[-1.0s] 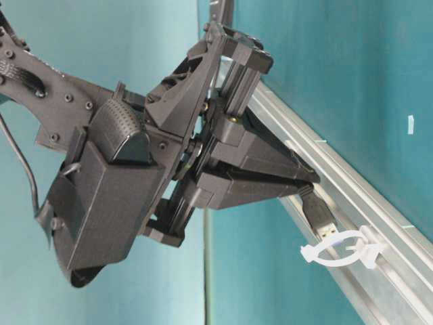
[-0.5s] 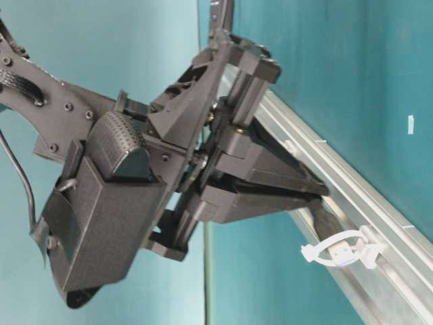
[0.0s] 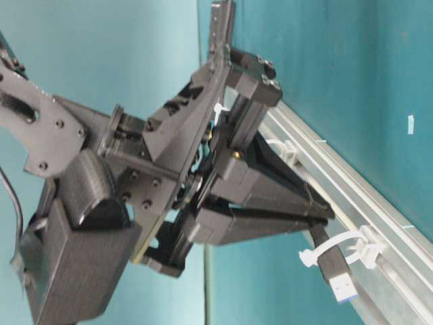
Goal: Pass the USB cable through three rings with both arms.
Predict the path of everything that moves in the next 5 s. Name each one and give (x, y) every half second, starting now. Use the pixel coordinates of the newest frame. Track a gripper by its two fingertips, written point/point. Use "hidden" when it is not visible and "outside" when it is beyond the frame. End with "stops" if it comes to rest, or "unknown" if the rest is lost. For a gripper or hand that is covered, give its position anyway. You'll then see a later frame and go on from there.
left gripper: (334, 215)/(327, 223) (343, 221)/(336, 230) (344, 221)/(337, 230) (344, 221)/(337, 230) (344, 220)/(337, 228) (343, 206)/(336, 222) (341, 187)/(334, 213) (364, 176)/(315, 239) (358, 176)/(306, 239) (336, 174)/(286, 235) (306, 174)/(258, 230)
right gripper: outside outside (350, 276)/(342, 284) (350, 267)/(346, 280) (368, 268)/(359, 275) (374, 270)/(362, 275) (375, 271)/(363, 276) (376, 274)/(364, 278) (363, 294)/(351, 299) outside outside

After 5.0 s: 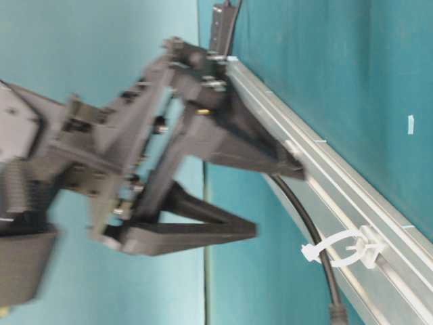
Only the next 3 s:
left gripper: (304, 174)/(256, 230) (250, 147)/(207, 198) (252, 146)/(209, 197) (254, 138)/(212, 191) (238, 132)/(198, 185) (164, 134)/(131, 178) (138, 136)/(107, 178)

